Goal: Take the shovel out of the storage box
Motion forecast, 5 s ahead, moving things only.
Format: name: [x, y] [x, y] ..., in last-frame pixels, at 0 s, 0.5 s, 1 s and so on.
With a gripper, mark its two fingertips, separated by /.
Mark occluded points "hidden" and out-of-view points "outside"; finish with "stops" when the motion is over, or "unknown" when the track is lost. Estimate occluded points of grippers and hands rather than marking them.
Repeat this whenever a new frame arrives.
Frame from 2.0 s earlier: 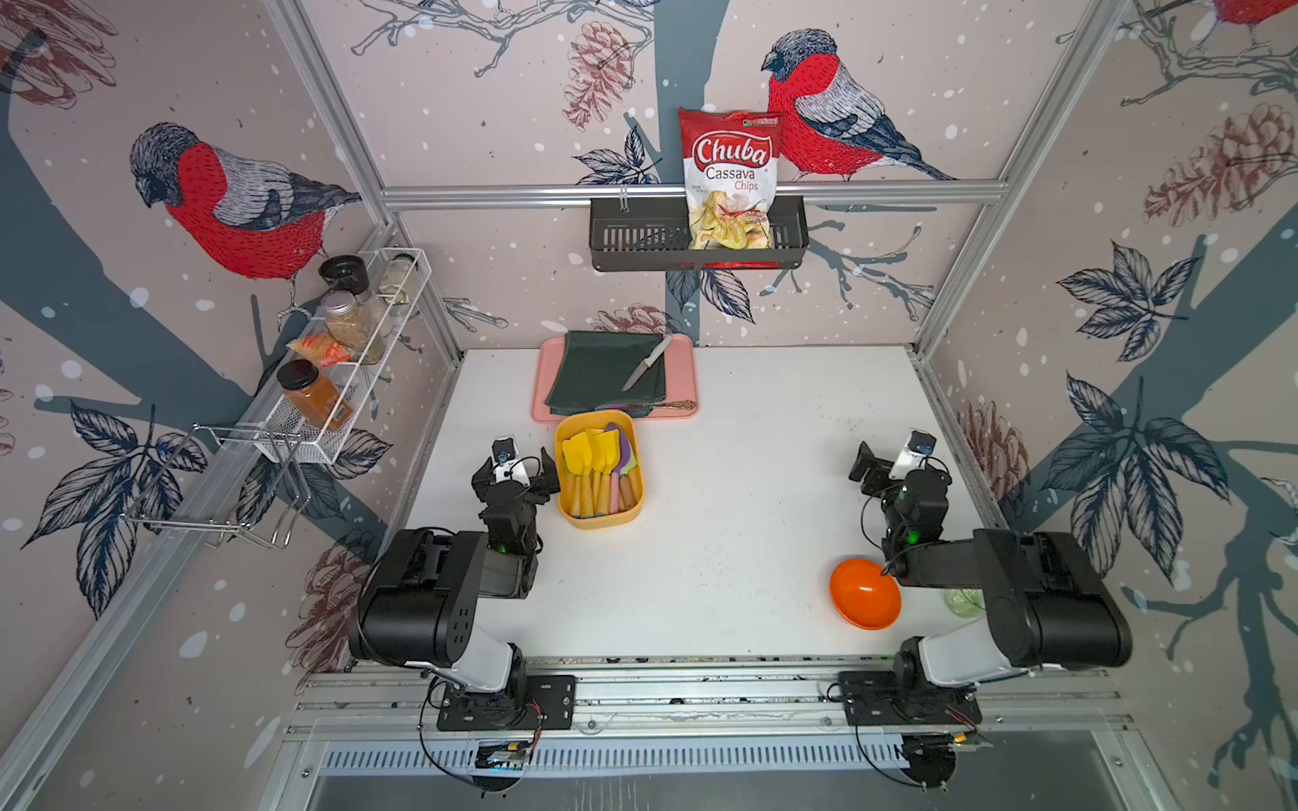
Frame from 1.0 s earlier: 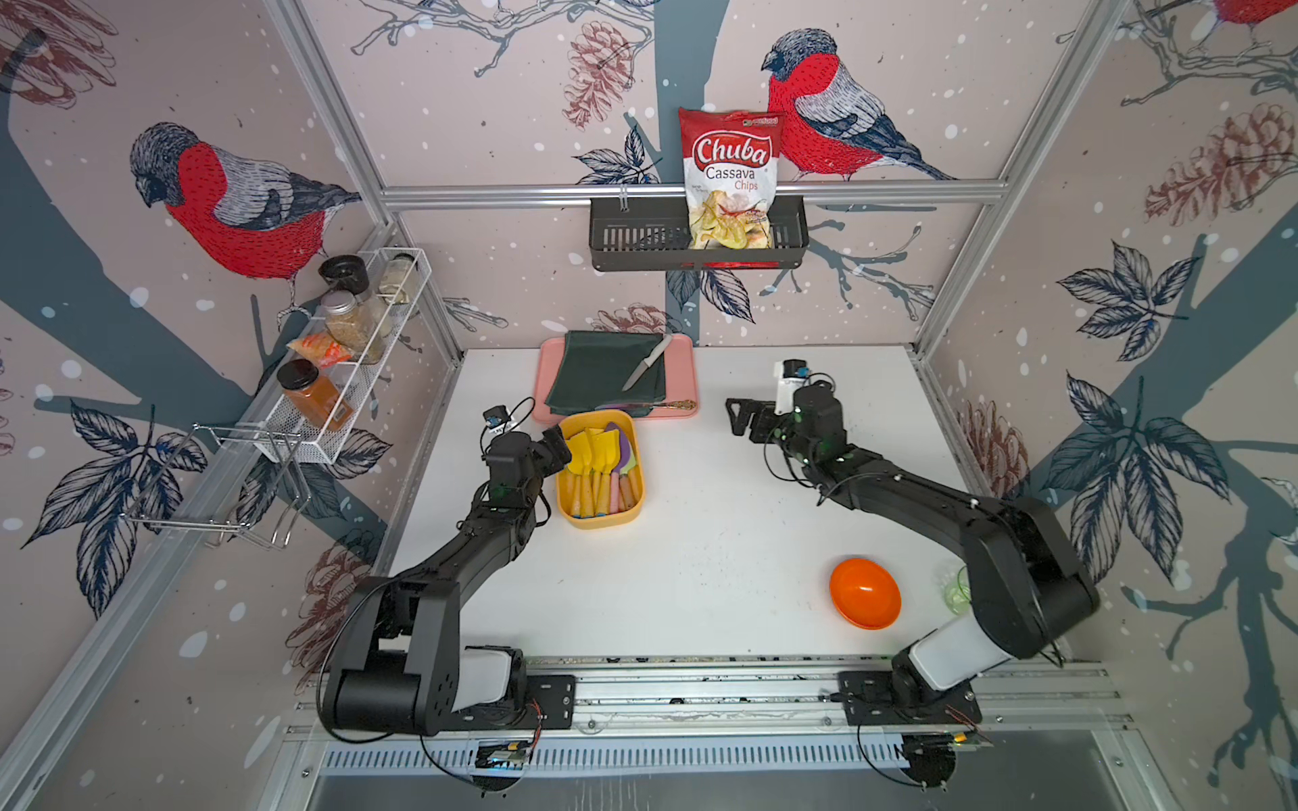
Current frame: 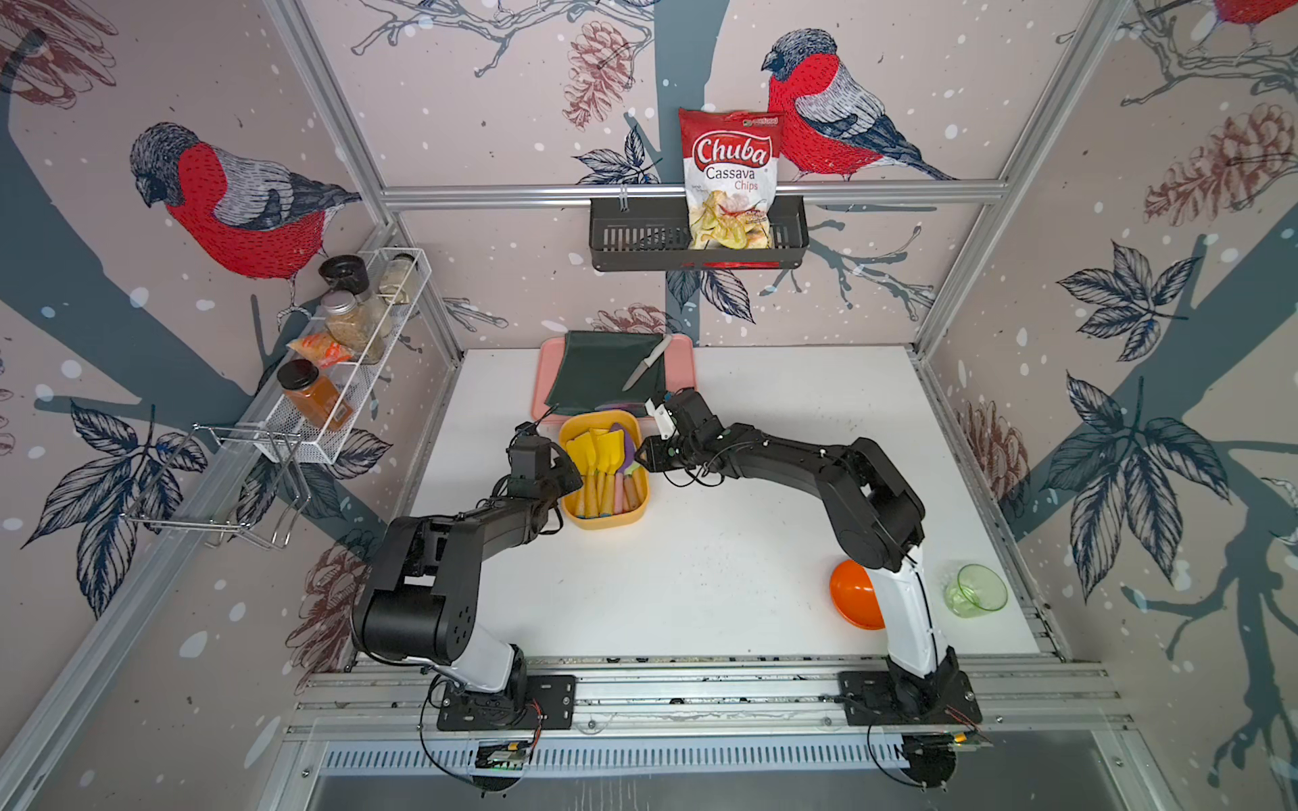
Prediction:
yellow storage box: [602, 468] [627, 476] stops
yellow shovel with blue-tipped handle: [586, 472] [610, 481] [613, 483] [613, 483] [613, 474] [613, 464] [613, 454] [635, 418] [643, 406] [646, 405] [681, 439]
yellow shovel with blue-tipped handle: [609, 466] [633, 476] stops
purple shovel with pink handle: [619, 466] [643, 474] stops
pale green shovel with wooden handle: [627, 468] [651, 476] stops
yellow scoop-shaped shovel: [598, 470] [623, 478] stops
bright green shovel with yellow handle: [578, 476] [604, 485] stops
robot's left gripper: [565, 468]/[573, 465] [585, 471]/[592, 468] [601, 452]/[614, 448] [611, 483]/[627, 481] [610, 495]/[622, 493] [614, 486]/[623, 485] [609, 469]/[618, 467] [650, 418]/[655, 415] [658, 415]/[660, 413] [658, 419]/[661, 416] [615, 418]/[641, 399]
robot's right gripper: [634, 458]/[646, 456] [660, 476]/[670, 475] [678, 469]/[695, 469] [696, 463]/[713, 463] [696, 463]/[714, 463] [696, 465]/[714, 464] [689, 467]/[707, 466] [668, 464]/[675, 461] [647, 452]/[652, 450] [646, 451]/[649, 452] [697, 452]/[707, 452]

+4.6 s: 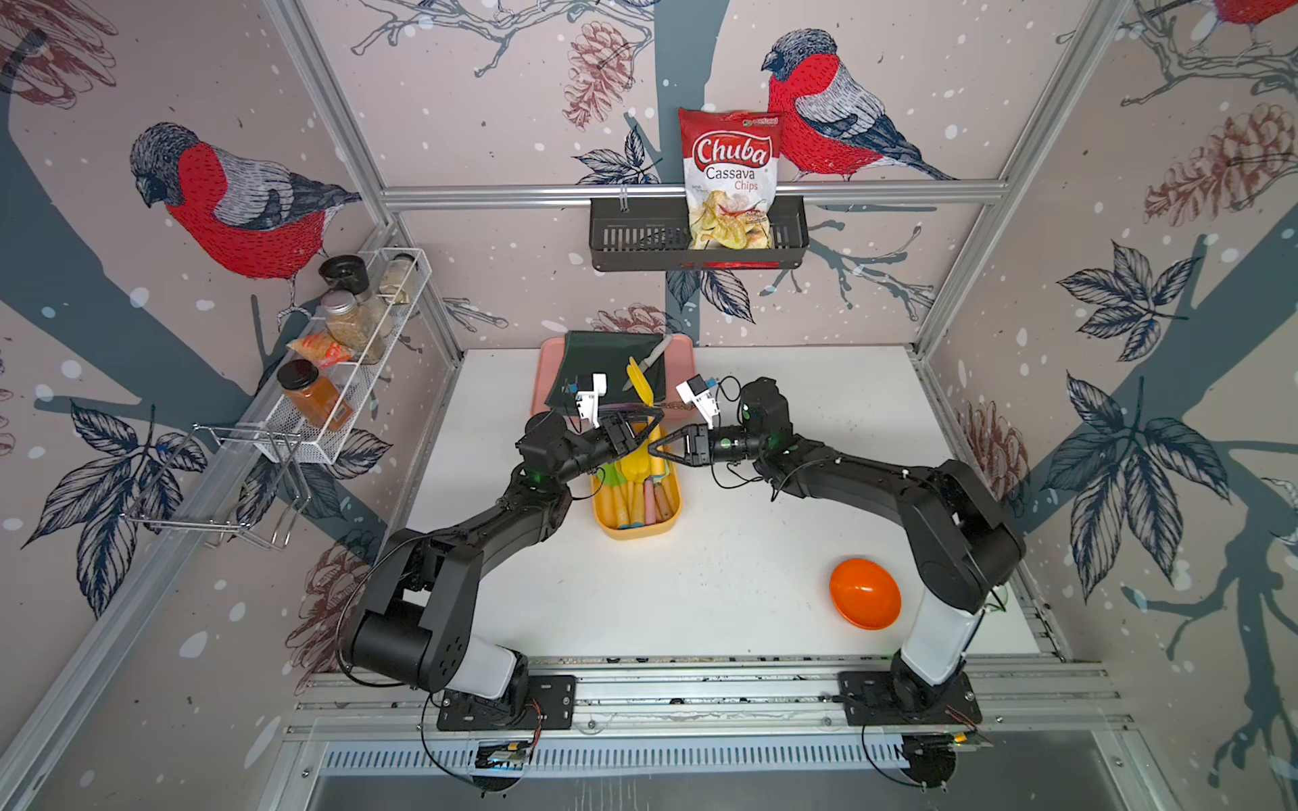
yellow shovel with blue-tipped handle: [647, 405] [690, 447] [713, 474] [707, 480] stops
yellow shovel with blue-tipped handle: [637, 478] [637, 478] [637, 478] [637, 478] [637, 478] [637, 478] [637, 478] [638, 478] [638, 477] [638, 467] [637, 451]
robot's left gripper: [654, 419]/[662, 413] [610, 423]/[642, 403] [608, 451]/[646, 433] [609, 458]/[647, 440] [608, 460]/[646, 443] [609, 466]/[648, 449] [626, 485]/[665, 475] [627, 485]/[660, 480] [638, 489]/[645, 488] [636, 486]/[644, 485] [636, 460]/[643, 458]
robot's right gripper: [649, 448]/[652, 449] [705, 474]/[716, 474] [716, 505]/[728, 503] [708, 504]/[720, 503] [701, 509]/[719, 506] [699, 509]/[719, 506] [716, 471]/[741, 473] [734, 443]/[758, 443] [739, 442]/[761, 441] [730, 449]/[751, 448] [686, 462]/[705, 459]

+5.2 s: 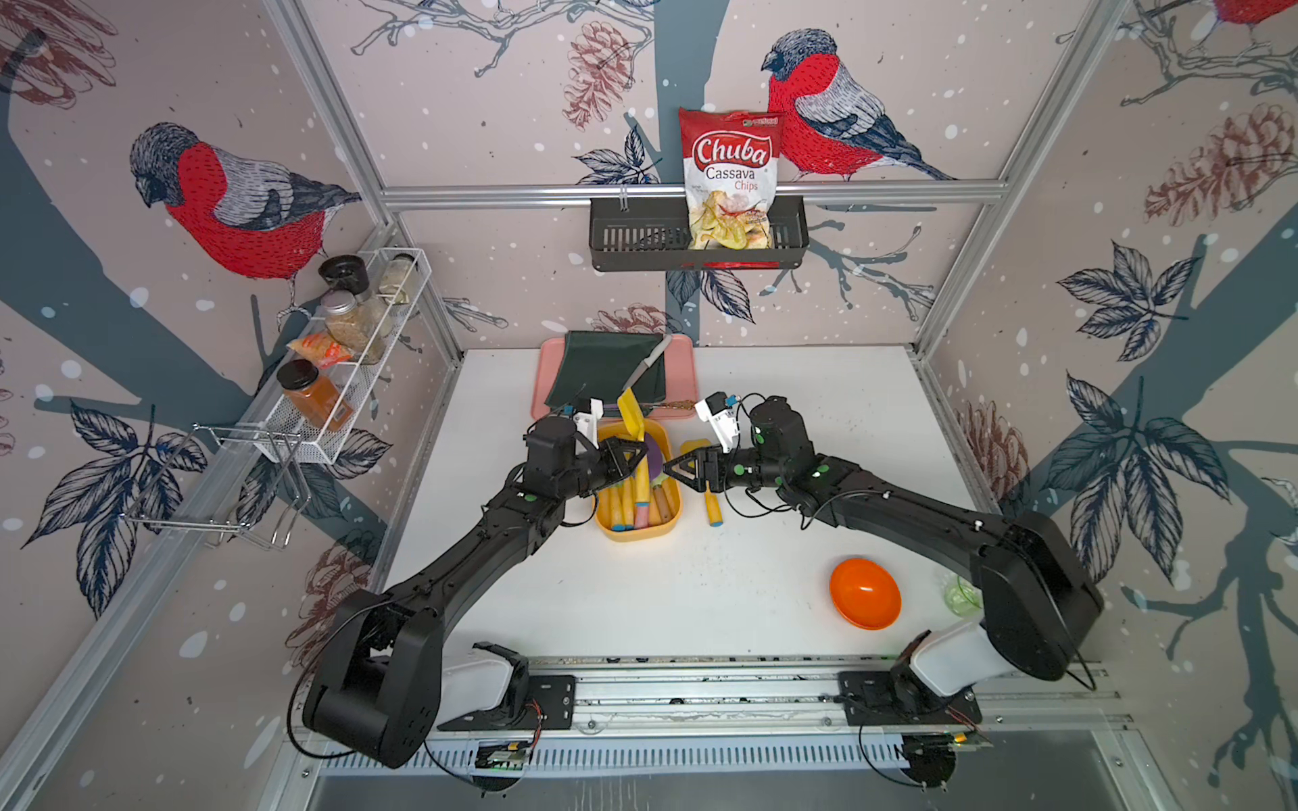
yellow shovel with blue-tipped handle: [637, 444] [643, 420] [643, 418] [645, 425] [672, 434] [734, 459] [749, 485] stops
robot's left gripper: [641, 450]/[647, 447] [650, 428]/[652, 426] [651, 429]/[653, 428] [650, 435]/[653, 433] [641, 435]/[657, 426] [610, 452]/[646, 435] [616, 466]/[654, 450] [616, 468]/[654, 453] [616, 470]/[654, 455] [616, 474]/[655, 458] [635, 484]/[665, 478]
robot's right gripper: [665, 468]/[680, 464] [647, 463]/[653, 459] [644, 464]/[647, 463] [636, 469]/[639, 467] [656, 465]/[661, 464] [745, 500]/[757, 498] [752, 514]/[764, 512] [749, 520]/[761, 518] [746, 519]/[758, 517] [738, 514]/[754, 512] [740, 493]/[761, 492]

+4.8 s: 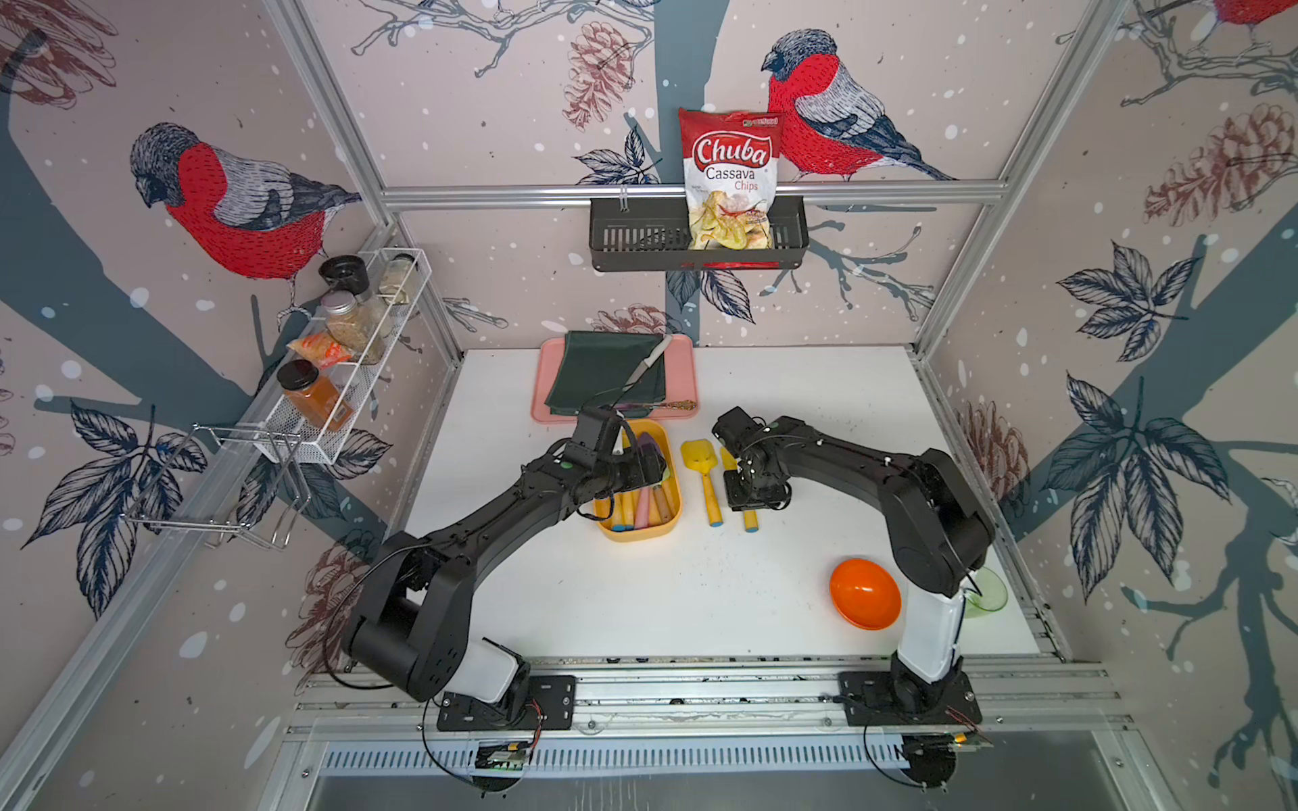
purple shovel with pink handle: [645, 478] [645, 478] [645, 478] [643, 461] [649, 425] [654, 418] [657, 425] [693, 430] [779, 470] [783, 487] [779, 490]
robot's left gripper: [626, 476]/[664, 464] [636, 487]/[658, 484] [638, 491]/[650, 491] [643, 478]/[651, 477] [653, 431]/[658, 429] [665, 424]/[667, 422] [663, 428]/[667, 424] [641, 428]/[664, 415] [623, 460]/[658, 443] [626, 466]/[662, 450] [626, 470]/[663, 454]
robot's right gripper: [736, 507]/[755, 505] [755, 477]/[777, 477] [759, 472]/[780, 473] [745, 471]/[765, 472] [689, 455]/[701, 454] [661, 453]/[666, 451] [659, 458]/[661, 457] [692, 459]/[698, 459] [783, 497]/[795, 497] [784, 517]/[796, 516] [782, 514]/[794, 513]

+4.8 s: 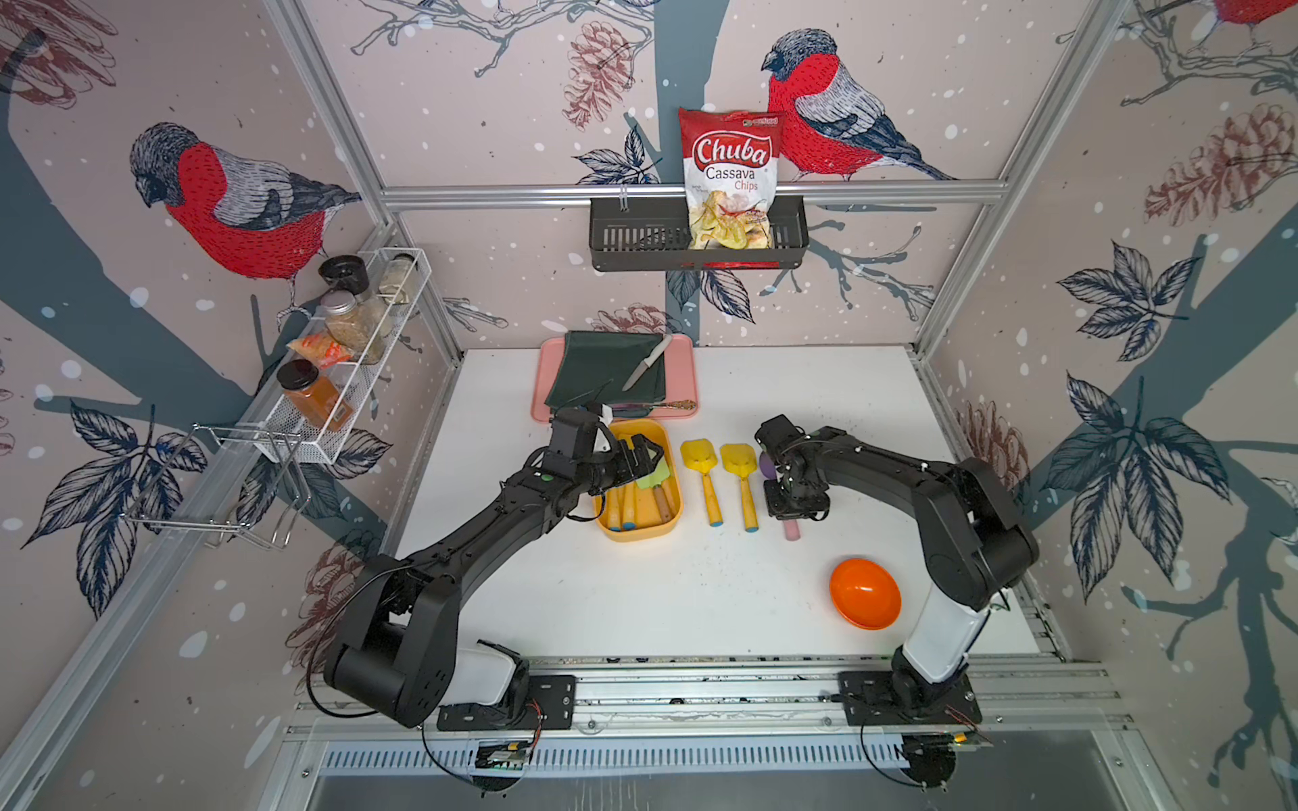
pale green shovel with wooden handle: [655, 478] [655, 478] [655, 478] [655, 478] [656, 472] [650, 455] [641, 428] [638, 413] [637, 414] [651, 423] [773, 447]
robot's left gripper: [626, 467]/[662, 451] [632, 475]/[670, 461] [643, 493]/[678, 487] [648, 502]/[668, 500] [655, 499]/[664, 497] [654, 473]/[663, 470] [650, 448]/[656, 446] [649, 433]/[653, 431] [649, 439]/[652, 436] [638, 442]/[655, 432] [613, 446]/[648, 429]
robot's right gripper: [781, 516]/[793, 515] [780, 511]/[795, 510] [777, 494]/[799, 493] [785, 479]/[808, 479] [767, 465]/[794, 467] [741, 453]/[762, 452] [690, 452]/[704, 450] [655, 459]/[661, 457] [647, 460]/[649, 459] [651, 461]/[655, 460] [771, 464]/[782, 465]

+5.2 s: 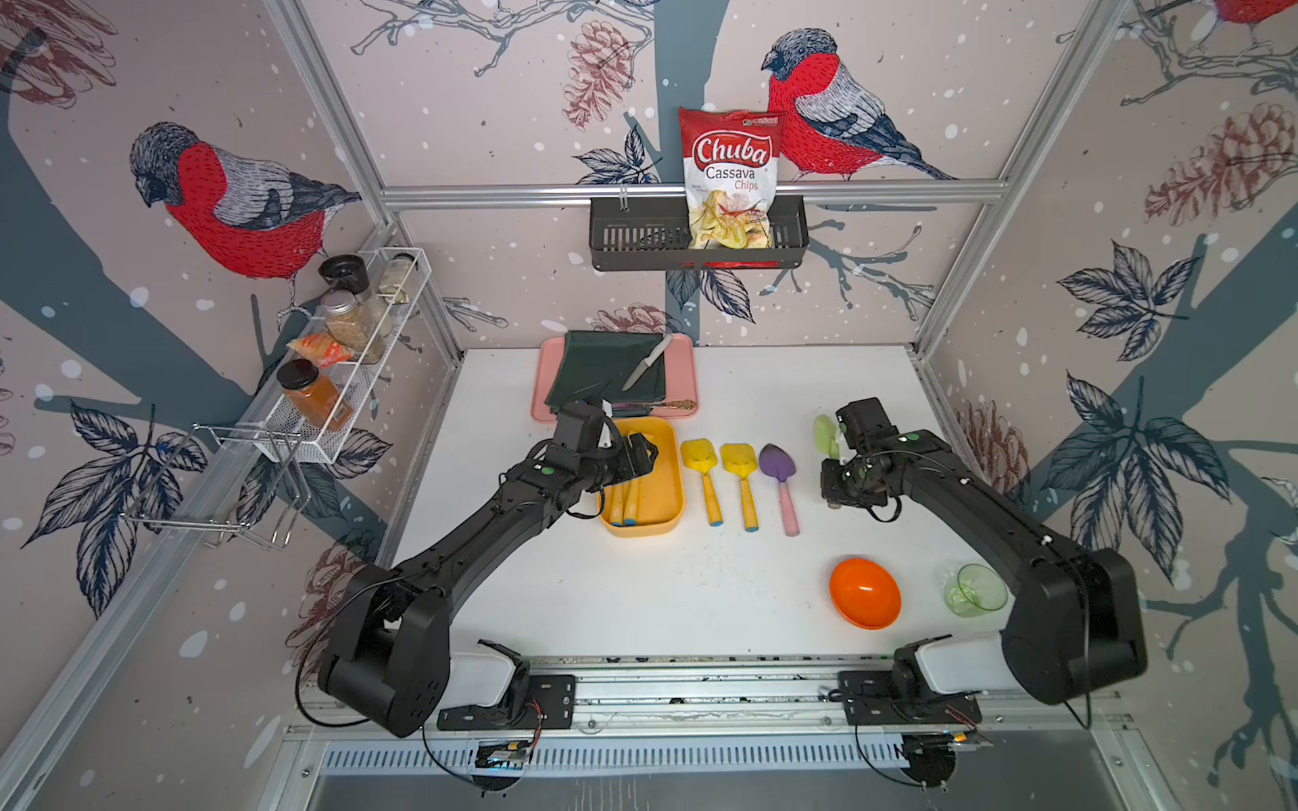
pale green shovel with wooden handle: [830, 458] [823, 491] stops
yellow scoop-shaped shovel: [635, 476] [635, 476] [635, 476] [635, 476] [635, 476] [633, 476] [637, 474] [639, 440] [645, 407] stops
robot's left gripper: [619, 463]/[655, 451] [617, 480]/[654, 470] [620, 484]/[656, 474] [620, 486]/[656, 476] [624, 480]/[655, 475] [626, 486]/[652, 485] [636, 483]/[643, 483] [642, 449]/[649, 448] [654, 416]/[658, 415] stops
robot's right gripper: [824, 494]/[837, 496] [825, 520]/[838, 521] [826, 525]/[839, 524] [824, 521]/[839, 520] [818, 505]/[838, 505] [821, 487]/[841, 488] [807, 482]/[827, 483] [755, 449]/[772, 450] [672, 438]/[680, 436] [655, 440]/[658, 438] [650, 442]/[651, 440]

